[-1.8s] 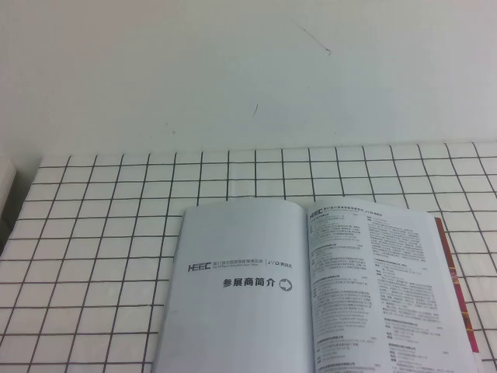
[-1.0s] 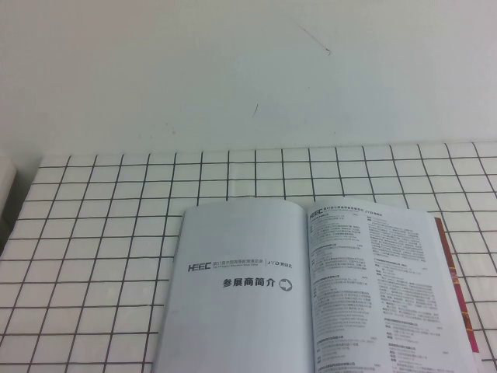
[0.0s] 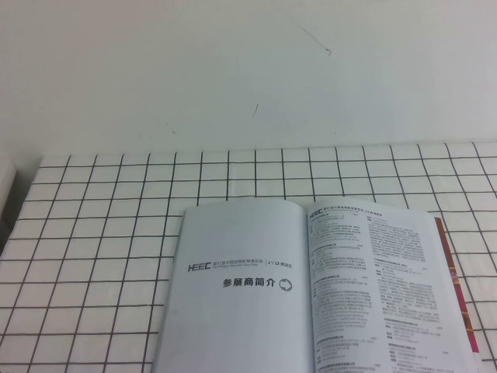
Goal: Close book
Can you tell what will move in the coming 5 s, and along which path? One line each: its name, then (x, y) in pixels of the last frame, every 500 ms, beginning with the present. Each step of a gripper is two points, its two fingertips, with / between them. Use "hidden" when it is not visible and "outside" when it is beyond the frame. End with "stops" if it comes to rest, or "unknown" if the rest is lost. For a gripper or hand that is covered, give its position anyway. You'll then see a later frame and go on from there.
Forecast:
left gripper: outside outside outside outside outside (0, 185)/(2, 199) (20, 184)/(23, 201) (50, 200)/(54, 217) (79, 227)/(82, 242) (108, 253)/(109, 267) (136, 275)/(136, 288)

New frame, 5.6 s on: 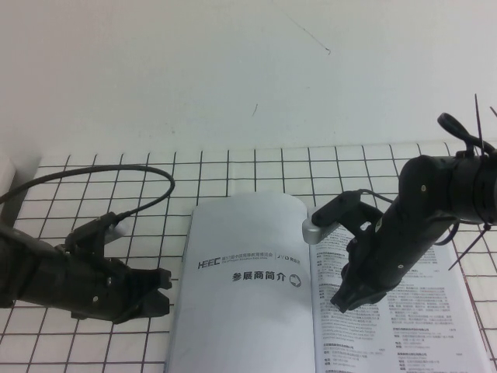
HEEC catalogue book: (321, 288) (323, 287) (325, 284) (339, 279) (370, 279) (395, 283) (399, 296) stops
left gripper: (168, 298)/(169, 312) (176, 300)/(177, 315) (187, 288)/(186, 304) (224, 249)/(223, 265) (297, 201)/(297, 217) (345, 150)/(344, 169) (277, 123)/(271, 150) (165, 247)/(168, 269) outside (78, 352)/(85, 361) outside
right gripper: (332, 301)/(342, 312) (331, 301)/(341, 311) (331, 301)/(341, 311) (352, 274)/(363, 286) (406, 209)/(419, 223) (450, 156)/(463, 173) outside outside outside outside outside

